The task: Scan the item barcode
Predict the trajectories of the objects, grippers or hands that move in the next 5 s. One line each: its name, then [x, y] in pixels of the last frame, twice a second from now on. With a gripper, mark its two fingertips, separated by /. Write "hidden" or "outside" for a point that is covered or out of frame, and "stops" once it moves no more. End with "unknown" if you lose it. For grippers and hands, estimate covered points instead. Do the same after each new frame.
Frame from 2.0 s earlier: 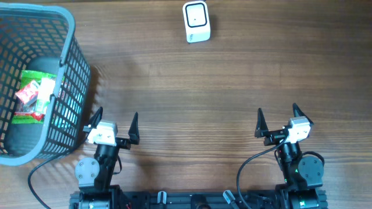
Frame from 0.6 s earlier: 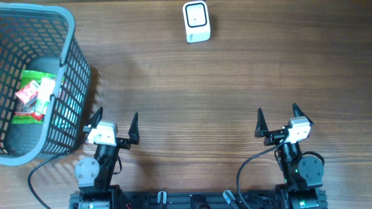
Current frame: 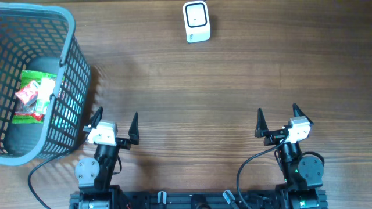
white and green noodle cup: [48, 96] [48, 96] [48, 96] [48, 96] hidden [48, 96] [48, 96] [48, 96] [48, 96] [48, 96] [45, 86]
left gripper: [101, 107]/[137, 112] [101, 107]/[137, 112] [103, 110]/[138, 114] [92, 110]/[133, 119] [114, 72]/[116, 78] [62, 73]/[65, 80] [33, 67]/[38, 77] [45, 72]/[48, 82] [53, 75]/[54, 85] [51, 84]/[52, 92] [49, 76]/[50, 84]

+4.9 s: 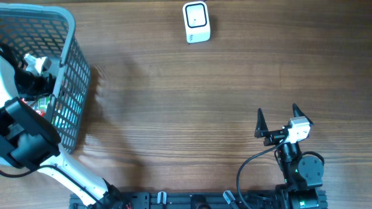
white and green noodle cup: [48, 93] [33, 56] [84, 43] [210, 69] [244, 94] [248, 99] stops
left gripper: [52, 82]/[52, 91] [37, 48]/[39, 59] [89, 34]/[92, 46] [220, 58]/[219, 71] [255, 87]/[243, 93] [256, 87]/[241, 90] [255, 92]/[241, 94] [255, 100]/[241, 102] [229, 89]/[219, 91] [105, 43]/[107, 50] [56, 57]/[60, 66]

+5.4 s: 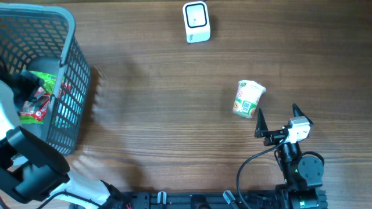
green Haribo bag: [35, 98] [35, 98] [35, 98] [24, 89] [13, 80] [35, 44] [131, 92] [153, 107] stops
red Nescafe sachet: [51, 102] [51, 102] [52, 102] [40, 95] [27, 87] [50, 59] [114, 67] [172, 97] [169, 136] [162, 152] [162, 152]
small pink tissue pack: [30, 92] hidden hidden hidden [2, 78] [27, 40] [154, 45] [183, 49] [183, 49] hidden [183, 49]
left gripper: [36, 81]/[40, 92] [44, 91]/[42, 106] [44, 96]/[42, 105] [32, 91]/[33, 97] [20, 86]/[24, 90] [42, 55]/[48, 60] [111, 66]/[115, 71] [175, 93]/[174, 97] [191, 78]/[190, 87] [192, 50]/[192, 63] [193, 48]/[192, 61]

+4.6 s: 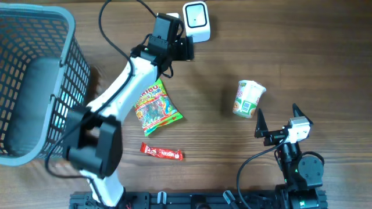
small pink tissue pack: hidden [183, 49] [184, 59] hidden [182, 72] stops
teal wipes packet: [63, 118] [63, 118] [63, 118] [63, 118] [63, 118] [63, 118] hidden [43, 88] [22, 63] [123, 82] [195, 115]
left gripper: [191, 45]/[191, 57] [194, 49]/[192, 62] [189, 63]/[187, 74] [181, 84]/[180, 97] [74, 53]/[81, 68] [45, 85]/[50, 95] [49, 105]/[49, 112] [45, 98]/[45, 104] [20, 69]/[25, 73] [118, 85]/[117, 90] [191, 107]/[190, 111]

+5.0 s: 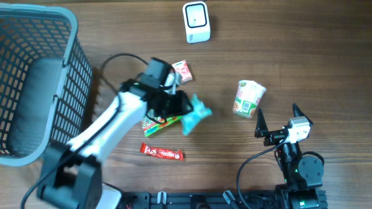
grey plastic basket: [40, 84] [40, 84] [40, 84] [40, 84] [40, 84] [40, 84] [40, 84] [38, 84] [31, 84] [31, 84] [26, 82]
green Haribo bag: [153, 107] [153, 107] [153, 107] [153, 107] [150, 109] [145, 112] stops
small pink tissue pack: [182, 72] [182, 72] hidden hidden hidden [174, 88] stops
left gripper: [191, 107]/[190, 111] [191, 73]/[191, 83] [196, 66]/[195, 78] [193, 73]/[190, 84] [187, 89]/[183, 99] [189, 75]/[189, 87] [143, 80]/[144, 91] [119, 74]/[122, 87] [113, 70]/[117, 83] [117, 62]/[121, 75] [102, 49]/[108, 63]

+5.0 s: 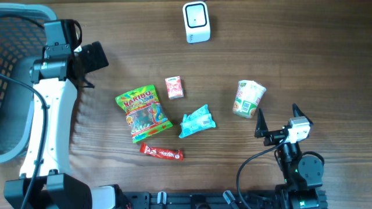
left gripper: [102, 49]/[108, 63] [99, 42]/[104, 57] [102, 45]/[106, 59] stops
right gripper: [260, 108]/[294, 103] [260, 108]/[294, 103] [260, 108]/[294, 103] [260, 108]/[294, 103] [259, 108]/[293, 103] [265, 98]/[292, 93] [278, 81]/[290, 78] [290, 64]/[289, 62] [259, 96]/[257, 93] [253, 95]/[251, 91] [249, 98]/[247, 93]

